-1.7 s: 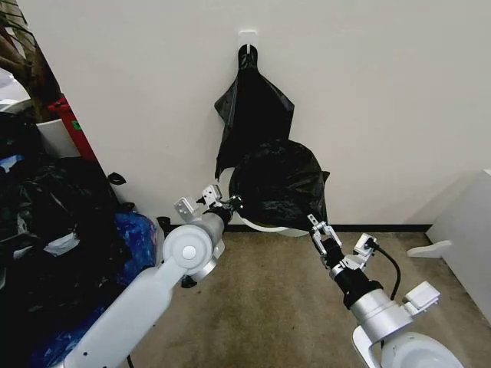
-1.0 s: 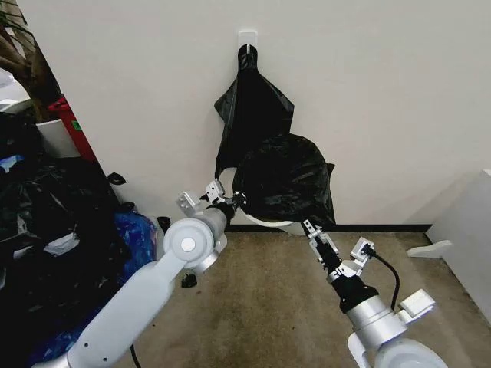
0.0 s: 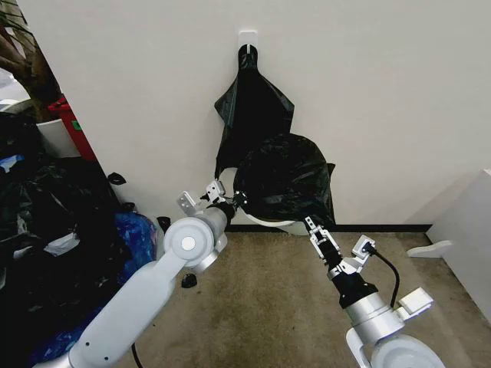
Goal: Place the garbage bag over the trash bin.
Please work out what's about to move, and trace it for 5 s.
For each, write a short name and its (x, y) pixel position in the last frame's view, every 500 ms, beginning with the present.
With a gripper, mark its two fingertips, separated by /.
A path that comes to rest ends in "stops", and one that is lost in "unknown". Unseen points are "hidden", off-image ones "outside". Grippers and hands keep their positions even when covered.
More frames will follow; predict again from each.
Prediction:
robot's right gripper: (306, 218)/(301, 210) (303, 219)/(303, 218) (300, 225)/(300, 225) (289, 237)/(289, 236) (301, 223)/(297, 217) (306, 233)/(297, 220) (308, 223)/(300, 210) (306, 217)/(302, 207) (303, 218)/(303, 218) (286, 238)/(286, 238) (278, 250)/(278, 250)

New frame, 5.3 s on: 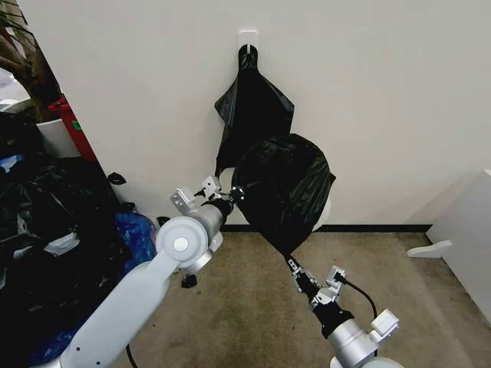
black garbage bag: (282, 190) (280, 179) (275, 187) (270, 196) (269, 199) (270, 199) (270, 198) (271, 195) stops
white trash bin: (282, 186) (282, 177) (276, 184) (270, 192) (270, 194) (273, 194) (273, 192) (273, 190) stops
robot's left gripper: (243, 186)/(243, 186) (242, 186)/(242, 186) (230, 185)/(230, 185) (231, 192)/(231, 191) (231, 192)/(231, 192) (235, 194)/(235, 193) stops
robot's right gripper: (284, 253)/(284, 253) (290, 257)/(290, 256) (321, 238)/(312, 237) (325, 220)/(313, 211) (327, 207)/(321, 194) (322, 196)/(317, 185) (316, 192)/(310, 182) (313, 187)/(311, 185) (314, 187)/(314, 187) (322, 189)/(322, 189) (317, 190)/(315, 188)

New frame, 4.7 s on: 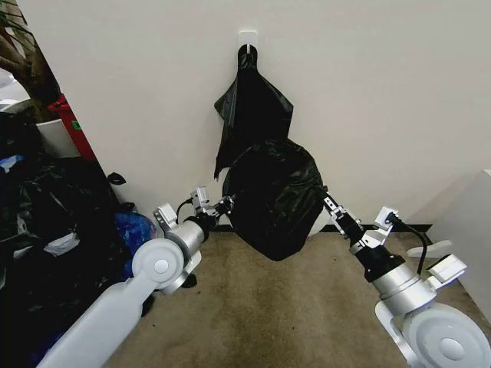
black garbage bag: (273, 196) (275, 196) (276, 195) (276, 193) (276, 190) (276, 187) (278, 186) (279, 189) (273, 197) (265, 211) (265, 236)
white trash bin: (276, 191) (277, 190) (278, 188) (280, 186) (281, 184) (282, 181) (283, 180) (284, 182) (276, 191) (265, 207) (265, 232)
robot's left gripper: (237, 192)/(237, 191) (237, 192)/(237, 191) (238, 190)/(238, 190) (239, 189)/(239, 189) (239, 188)/(239, 188) (242, 188)/(242, 188) (245, 186)/(245, 186) (245, 185)/(245, 185) (237, 193)/(237, 193) (228, 206)/(229, 206) (228, 224)/(228, 224)
robot's right gripper: (319, 190)/(319, 190) (318, 191)/(314, 186) (323, 195)/(317, 184) (328, 199)/(320, 188) (331, 198)/(324, 187) (329, 202)/(316, 195) (333, 209)/(318, 203) (339, 213)/(323, 207) (344, 212)/(325, 207) (361, 194)/(339, 189) (308, 194)/(286, 197)

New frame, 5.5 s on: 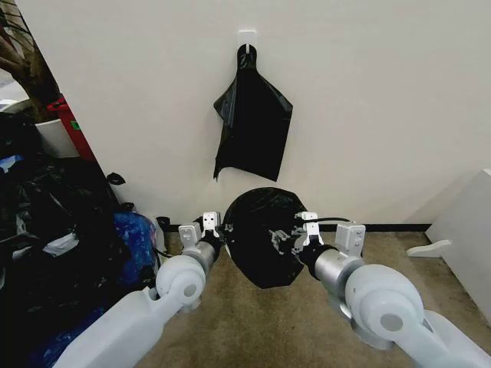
black garbage bag: (266, 236) (274, 238) (280, 237) (282, 236) (284, 235) (287, 232) (289, 232) (291, 235) (293, 238) (287, 238) (287, 242)
white trash bin: (267, 232) (275, 234) (280, 233) (281, 232) (284, 231) (287, 228) (288, 229) (291, 231) (292, 234) (287, 235) (287, 238)
robot's left gripper: (231, 220)/(232, 220) (240, 219)/(240, 219) (244, 216)/(244, 216) (245, 215)/(245, 215) (248, 212)/(249, 212) (247, 208)/(247, 208) (248, 209)/(248, 209) (249, 210)/(250, 210) (251, 212)/(252, 212) (247, 212)/(247, 212) (247, 216)/(247, 216)
robot's right gripper: (275, 226)/(268, 226) (273, 226)/(273, 226) (271, 242)/(271, 242) (273, 216)/(273, 216) (273, 220)/(273, 220) (271, 224)/(270, 224) (270, 226)/(270, 226) (274, 228)/(274, 228) (274, 228)/(274, 228) (261, 225)/(261, 225) (269, 220)/(269, 220)

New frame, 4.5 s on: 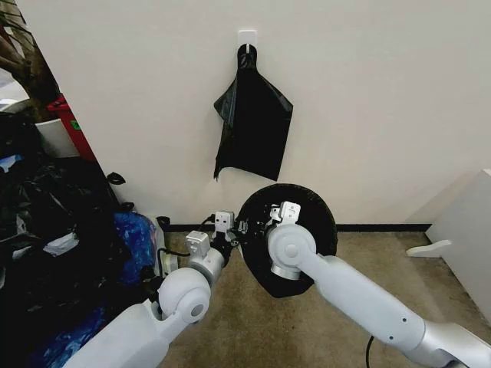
robot's right gripper: (261, 225)/(261, 225) (269, 220)/(269, 220) (263, 226)/(263, 226) (265, 223)/(265, 222) (261, 223)/(261, 223) (273, 225)/(273, 225) (263, 228)/(263, 228) (261, 246)/(261, 246) (268, 231)/(268, 231) (276, 237)/(275, 237) (266, 233)/(266, 233)

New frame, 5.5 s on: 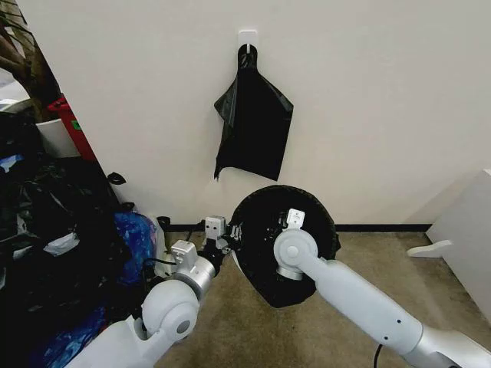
black garbage bag: (284, 244) (282, 243) (282, 243) (279, 242) (271, 238) (262, 228) (254, 215) (255, 208) (257, 202) (259, 201) (261, 202)
white trash bin: (283, 239) (282, 239) (281, 238) (279, 238) (270, 235) (261, 225) (254, 214) (256, 208) (259, 204) (263, 203) (264, 203)
robot's left gripper: (241, 215)/(242, 215) (239, 217)/(239, 217) (241, 215)/(241, 215) (238, 219)/(238, 219) (232, 225)/(232, 225) (224, 220)/(225, 220) (218, 215)/(218, 215) (220, 211)/(220, 211) (223, 210)/(223, 210) (225, 209)/(226, 209) (227, 209)/(227, 209)
robot's right gripper: (272, 232)/(272, 232) (264, 231)/(264, 231) (263, 239)/(262, 239) (259, 230)/(259, 230) (260, 197)/(260, 197) (279, 193)/(277, 193) (296, 233)/(280, 229) (301, 249)/(279, 236) (297, 245)/(276, 232) (295, 251)/(274, 239) (294, 255)/(275, 244)

